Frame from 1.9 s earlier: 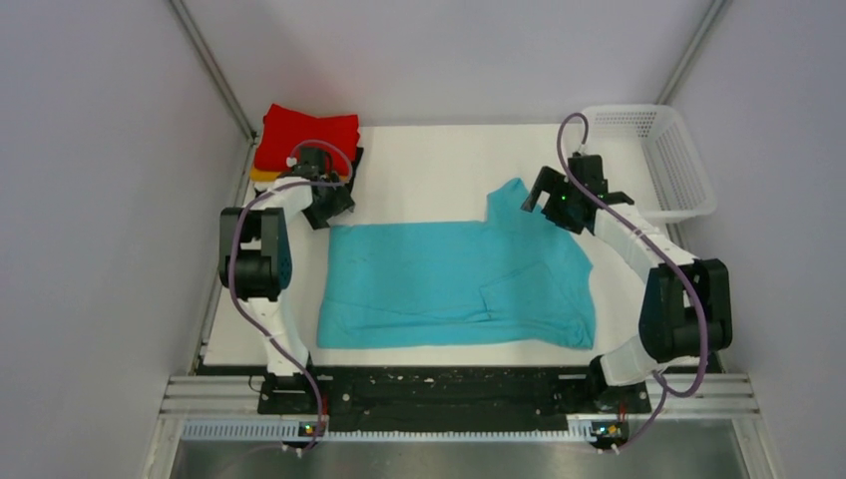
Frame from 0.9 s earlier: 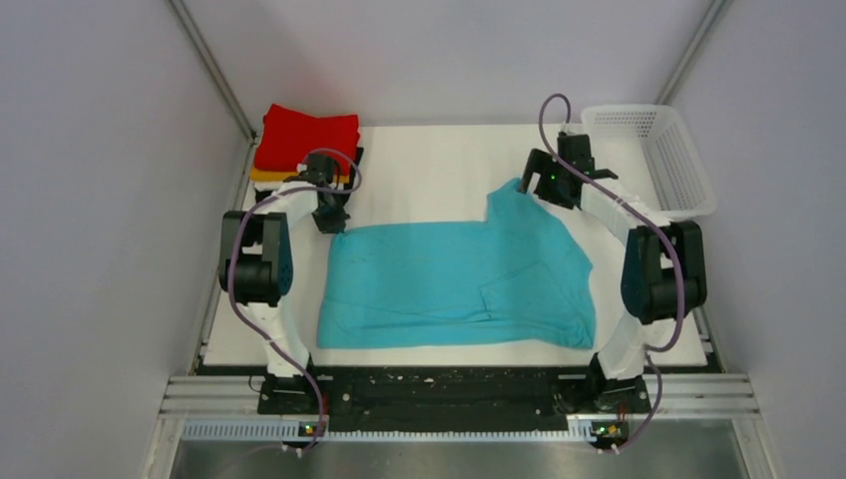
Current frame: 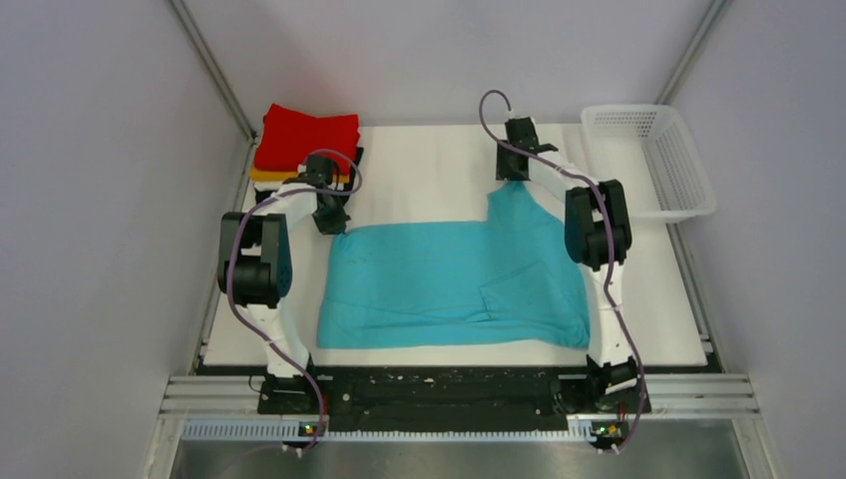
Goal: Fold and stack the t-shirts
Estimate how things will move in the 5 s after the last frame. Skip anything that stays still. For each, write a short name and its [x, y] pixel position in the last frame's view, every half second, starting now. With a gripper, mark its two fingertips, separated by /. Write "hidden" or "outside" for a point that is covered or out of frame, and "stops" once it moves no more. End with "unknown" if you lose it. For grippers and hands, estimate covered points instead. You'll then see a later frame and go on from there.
turquoise t-shirt: [463, 279] [463, 280] [462, 282] [460, 290] [459, 301] [458, 302] [457, 303] [454, 299] [452, 276] [458, 256] [469, 245]
robot's left gripper: [343, 233]/[343, 233] [344, 234]/[344, 234] [347, 239]/[347, 239] [340, 257]/[340, 257] [335, 270]/[335, 270] [325, 285]/[334, 279] [304, 276]/[333, 252] [351, 301]/[380, 285] [345, 306]/[377, 291] [412, 329]/[442, 319] [474, 336]/[509, 332]
robot's right gripper: [501, 177]/[519, 177] [513, 185]/[514, 185] [525, 194]/[526, 194] [541, 228]/[542, 228] [555, 270]/[555, 270] [550, 296]/[556, 297] [534, 300]/[570, 313] [515, 297]/[547, 313] [512, 239]/[539, 259] [486, 172]/[511, 188] [452, 150]/[477, 162]

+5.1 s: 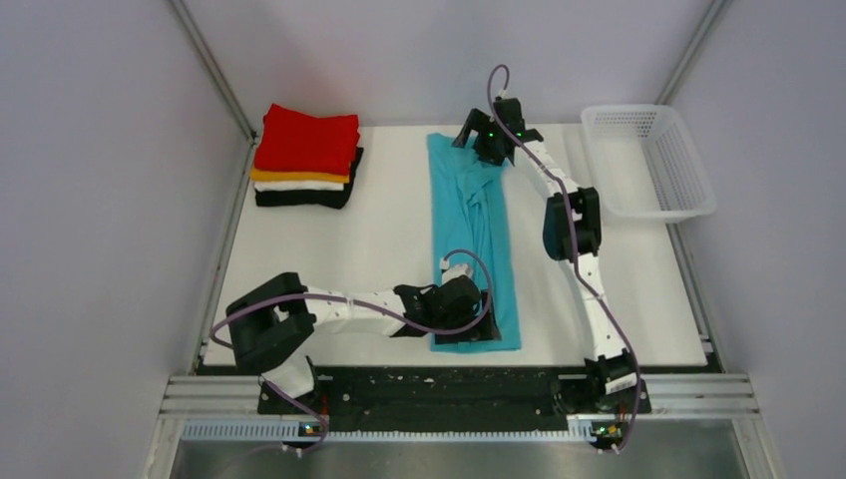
turquoise t-shirt: [472, 242] [472, 241] [472, 241] [472, 241] [471, 249] [470, 252] [469, 235] [469, 221] stops
robot's left gripper: [464, 340]/[500, 337] [453, 332]/[489, 333] [400, 340]/[437, 340] [433, 340]/[447, 340] [442, 343]/[442, 343] [431, 362]/[431, 362] [437, 285]/[437, 285] [437, 232]/[437, 232] [434, 223]/[436, 223] [415, 219]/[444, 208] [396, 264]/[426, 252]
robot's right gripper: [451, 147]/[476, 159] [457, 137]/[485, 145] [504, 240]/[539, 249] [507, 333]/[529, 340] [514, 341]/[515, 341] [510, 360]/[511, 360] [497, 297]/[498, 297] [505, 232]/[505, 232] [501, 225]/[501, 226] [490, 211]/[515, 225] [489, 242]/[516, 252]

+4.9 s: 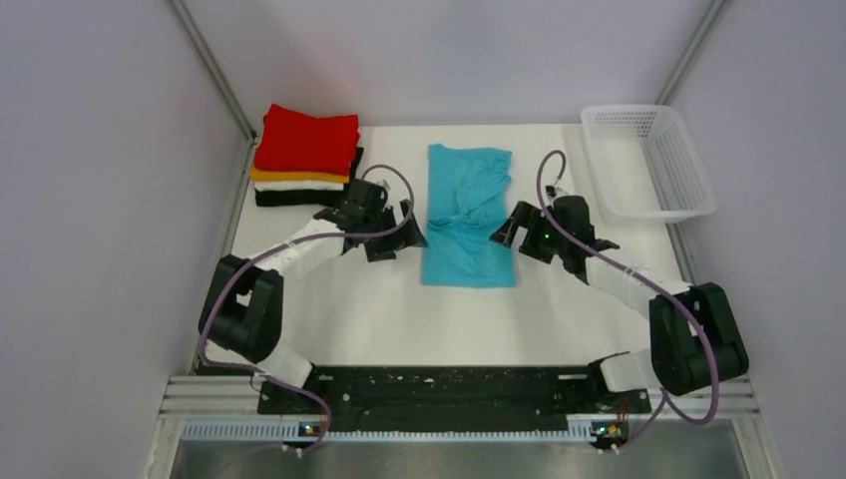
turquoise t-shirt: [469, 217] [469, 217] [469, 217] [469, 217] [469, 217] [464, 228] [459, 239] [455, 248] [457, 244] [458, 241] [458, 237]
robot's left gripper: [397, 256]/[427, 244] [385, 298]/[415, 285] [385, 293]/[414, 279] [414, 282]/[433, 274] [429, 278]/[432, 277] [426, 293]/[426, 293] [414, 323]/[414, 323] [405, 248]/[405, 248] [417, 209]/[417, 209] [405, 207]/[433, 196] [431, 203]/[457, 194]
robot's right gripper: [490, 237]/[517, 248] [443, 232]/[467, 237] [430, 201]/[456, 207] [492, 263]/[522, 271] [503, 277]/[515, 281] [505, 297]/[506, 297] [505, 338]/[506, 338] [504, 261]/[505, 261] [505, 224]/[506, 224] [492, 201]/[516, 214] [479, 201]/[500, 210]

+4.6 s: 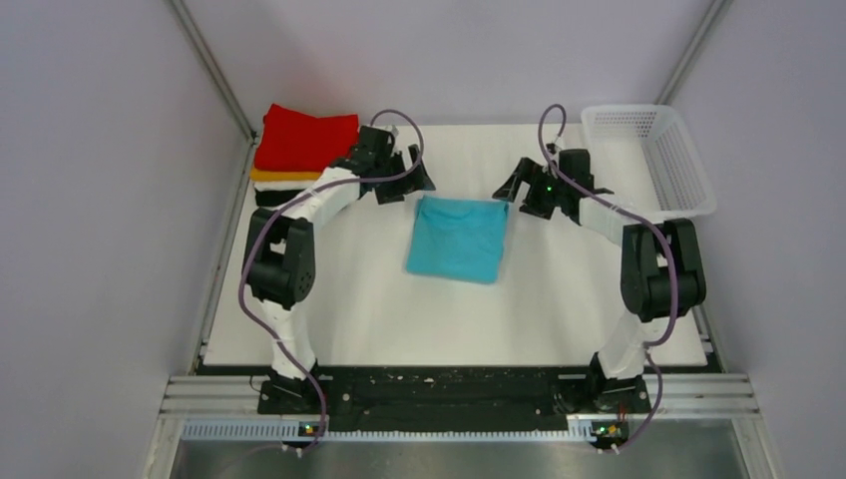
turquoise t-shirt: [459, 239] [458, 237] [456, 234] [461, 234] [467, 236] [464, 233] [415, 205] [369, 154] [357, 129] [338, 132] [319, 135]
robot's left gripper: [405, 199]/[434, 188] [437, 208]/[462, 199] [428, 205]/[452, 192] [393, 198]/[422, 187] [419, 223]/[446, 220] [444, 225]/[444, 225] [388, 184]/[388, 184] [358, 127]/[358, 127] [341, 102]/[342, 102] [308, 105]/[308, 105] [285, 131]/[285, 131]
robot's right gripper: [493, 196]/[518, 208] [474, 201]/[494, 211] [473, 198]/[492, 211] [497, 207]/[523, 219] [521, 225]/[552, 237] [548, 224]/[583, 236] [555, 232]/[592, 245] [560, 235]/[597, 249] [562, 233]/[599, 248] [563, 235]/[599, 250] [561, 241]/[598, 256]

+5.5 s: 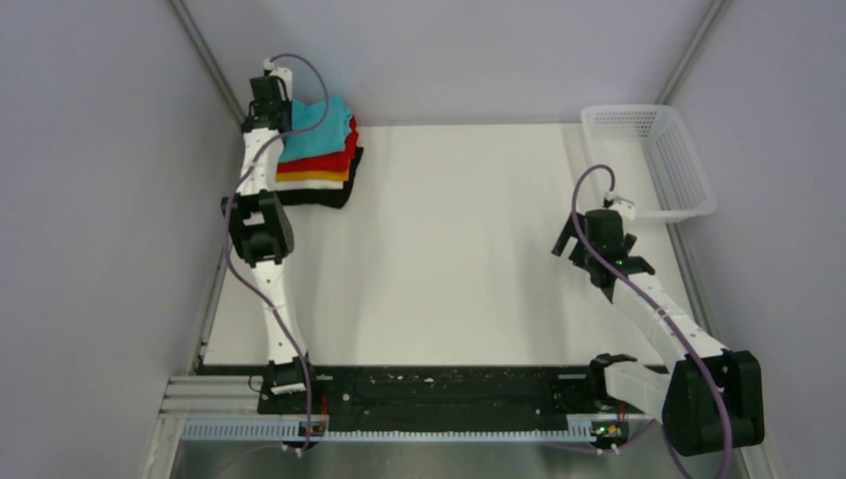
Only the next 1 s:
robot's left gripper: [276, 126]/[277, 126] [243, 128]/[278, 120] [299, 175]/[334, 159]

